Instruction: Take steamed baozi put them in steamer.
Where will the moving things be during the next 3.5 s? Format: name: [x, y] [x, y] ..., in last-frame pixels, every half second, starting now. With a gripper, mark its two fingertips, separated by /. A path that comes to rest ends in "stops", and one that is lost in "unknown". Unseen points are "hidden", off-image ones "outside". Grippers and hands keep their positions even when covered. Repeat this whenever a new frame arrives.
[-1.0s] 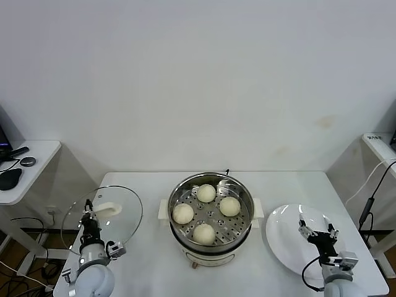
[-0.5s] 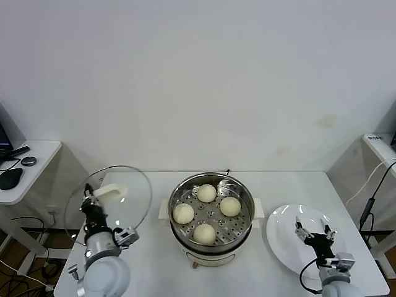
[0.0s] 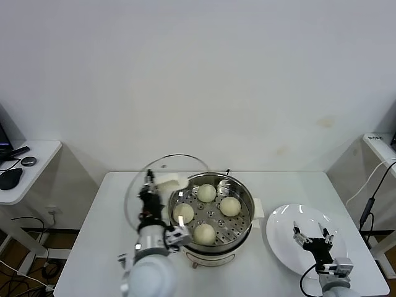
glass lid with white handle: [169, 196] [183, 199] [197, 203] [212, 206] stops
robot's left gripper: [148, 170]/[150, 172] [198, 173]/[199, 175] [207, 178]/[208, 180] [205, 181]/[205, 183] [205, 184]/[205, 186] [210, 188]/[211, 197] [195, 185]/[203, 205] [152, 184]/[173, 202]
robot's right gripper: [321, 223]/[297, 220] [318, 225]/[294, 222] [316, 225]/[293, 223] [316, 226]/[292, 223] [315, 226]/[291, 224] [314, 226]/[290, 223] [313, 226]/[289, 223] [304, 224]/[280, 224]

